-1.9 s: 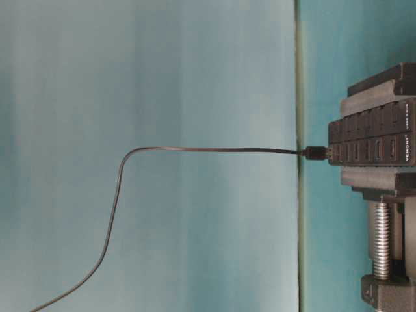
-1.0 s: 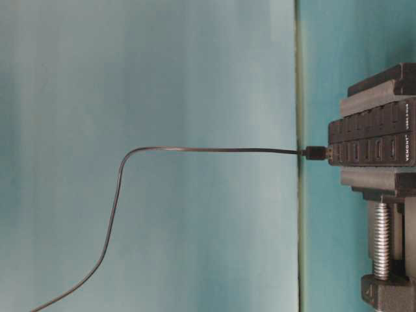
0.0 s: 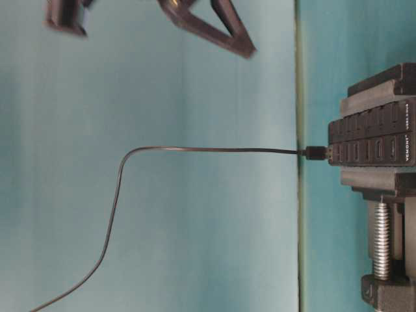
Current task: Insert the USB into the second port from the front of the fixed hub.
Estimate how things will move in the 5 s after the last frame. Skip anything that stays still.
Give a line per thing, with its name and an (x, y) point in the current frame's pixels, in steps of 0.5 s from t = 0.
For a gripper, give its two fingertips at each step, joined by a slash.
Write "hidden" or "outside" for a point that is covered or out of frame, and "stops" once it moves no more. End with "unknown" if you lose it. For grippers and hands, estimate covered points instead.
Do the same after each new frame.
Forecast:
black USB plug with cable: (317, 153) (317, 153) (317, 153) (317, 153) (317, 153) (317, 153) (317, 153) (316, 154) (316, 154) (288, 161) (267, 164)
black robot gripper: (252, 54)/(250, 53) (283, 111)/(281, 110) (299, 136)/(297, 135) (302, 136)/(300, 137) (299, 140)/(295, 142) (324, 150)/(316, 150) (325, 155)/(318, 155) (317, 157)/(314, 155) (315, 157)/(313, 155) (285, 165)/(283, 163) (262, 167)/(261, 165)

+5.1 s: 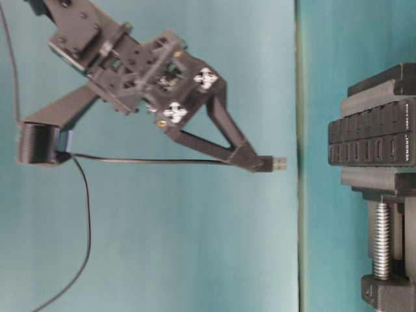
black USB plug with cable: (264, 164) (274, 158) (306, 152) (332, 151) (354, 151) (357, 151) (361, 151) stops
black robot gripper: (259, 168)/(258, 165) (268, 162)/(267, 160) (300, 157)/(299, 154) (326, 155)/(324, 153) (349, 155)/(347, 153) (353, 155)/(350, 153) (360, 155)/(357, 153) (367, 155)/(363, 152) (370, 155)/(365, 153) (372, 155)/(366, 153) (381, 150)/(372, 148)

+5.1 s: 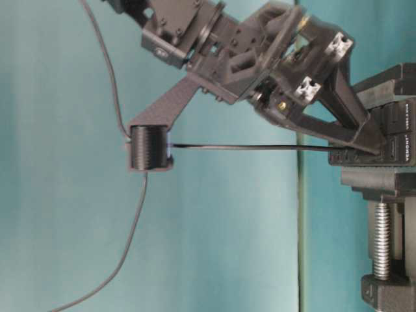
black robot gripper: (383, 148)/(373, 147) (389, 140)/(368, 142) (370, 138)/(351, 141) (321, 132)/(302, 132) (307, 125)/(288, 125) (306, 123)/(287, 124) (306, 125)/(287, 126) (306, 126)/(287, 127) (309, 124)/(289, 125) (312, 121)/(292, 123) (314, 120)/(293, 122)

